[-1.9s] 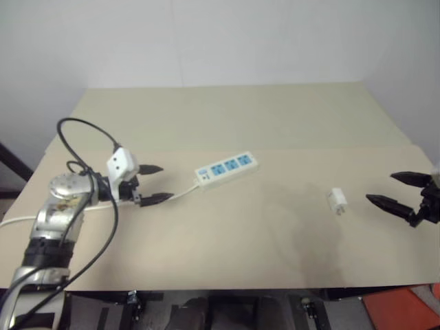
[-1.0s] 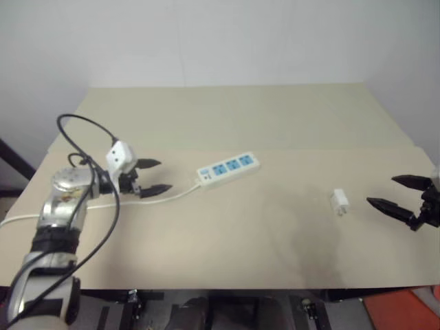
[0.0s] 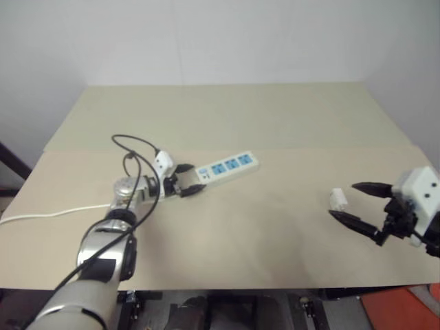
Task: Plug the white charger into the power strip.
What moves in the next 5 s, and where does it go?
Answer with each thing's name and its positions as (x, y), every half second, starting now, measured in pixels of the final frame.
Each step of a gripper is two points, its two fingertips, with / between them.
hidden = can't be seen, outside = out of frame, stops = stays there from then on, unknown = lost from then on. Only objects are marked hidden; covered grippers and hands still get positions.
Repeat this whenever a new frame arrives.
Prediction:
white power strip with blue sockets: (227, 171) (229, 170) (232, 176) (234, 188) (234, 190) (234, 193) (234, 194) (235, 194) (233, 192) (236, 194) (239, 197)
left gripper: (195, 166)/(207, 185) (201, 167)/(214, 187) (203, 172)/(214, 193) (205, 180)/(213, 202) (206, 181)/(214, 204) (208, 182)/(215, 206) (209, 183)/(217, 208) (212, 184)/(219, 210) (212, 184)/(219, 206) (215, 185)/(220, 207) (218, 187)/(222, 210)
right gripper: (351, 186)/(328, 210) (325, 192)/(304, 218) (319, 194)/(298, 219) (315, 196)/(295, 219) (317, 194)/(297, 218) (318, 192)/(299, 217) (319, 191)/(300, 216) (320, 191)/(301, 215) (320, 189)/(301, 213) (325, 185)/(310, 204) (331, 182)/(322, 194)

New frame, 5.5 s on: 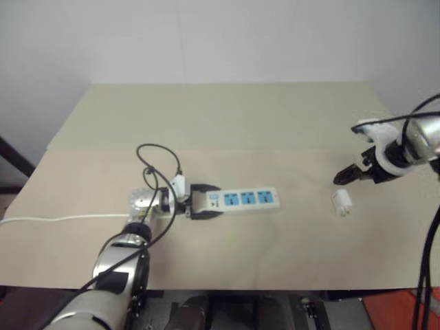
white power strip with blue sockets: (243, 200) (241, 201) (239, 202) (237, 202) (236, 202) (235, 202) (233, 203) (234, 208) (235, 213) stops
white charger: (342, 201) (339, 201) (336, 200) (334, 199) (331, 194) (327, 176) (295, 154) (250, 153) (224, 178) (219, 197) (222, 198)
left gripper: (221, 189)/(223, 212) (220, 190)/(221, 214) (218, 191)/(220, 215) (216, 192)/(218, 216) (214, 192)/(216, 216) (213, 192)/(216, 216) (212, 193)/(214, 217) (212, 197)/(214, 221) (214, 201)/(215, 225) stops
right gripper: (336, 178)/(333, 183) (331, 182)/(329, 188) (326, 186)/(325, 193) (322, 187)/(321, 193) (320, 184)/(318, 189) (317, 168)/(315, 173) (289, 145)/(285, 151) (251, 142)/(244, 151) (226, 164)/(220, 176) (220, 184)/(215, 195) (223, 185)/(218, 197)

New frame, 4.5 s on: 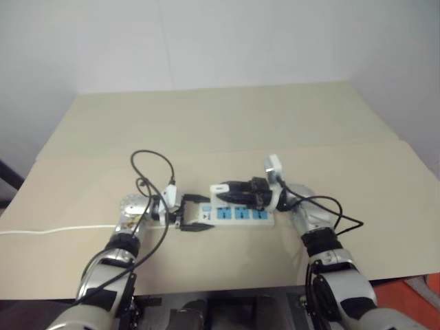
white charger: (219, 197) (222, 198) (223, 199) (225, 200) stops
right gripper: (220, 184)/(215, 195) (223, 185)/(218, 197) (224, 186)/(219, 197) (225, 188)/(221, 199) (228, 189)/(223, 201) (227, 189)/(223, 202) stops

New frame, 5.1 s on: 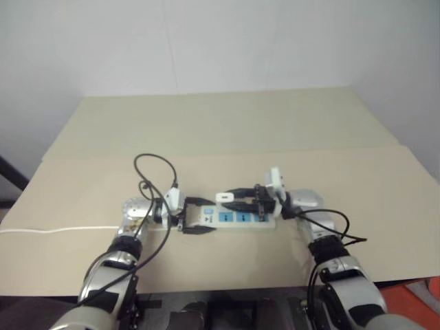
right gripper: (225, 191)/(221, 204) (224, 191)/(220, 204) (224, 192)/(220, 204) (224, 192)/(221, 204) (225, 191)/(221, 204) (226, 192)/(222, 204) (226, 194)/(222, 206) (227, 195)/(223, 208) (224, 195)/(220, 207) (228, 195)/(225, 211) (233, 192)/(230, 217)

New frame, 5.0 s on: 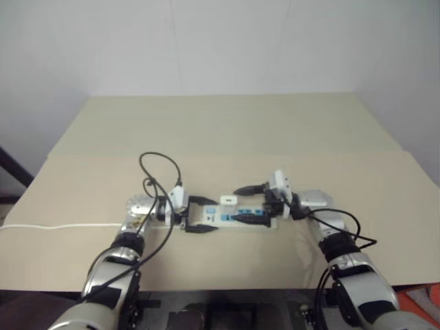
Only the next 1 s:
left gripper: (219, 204)/(219, 228) (194, 197)/(192, 225) (169, 190)/(165, 221)
right gripper: (233, 192)/(230, 217) (267, 189)/(265, 217) (301, 186)/(300, 216)

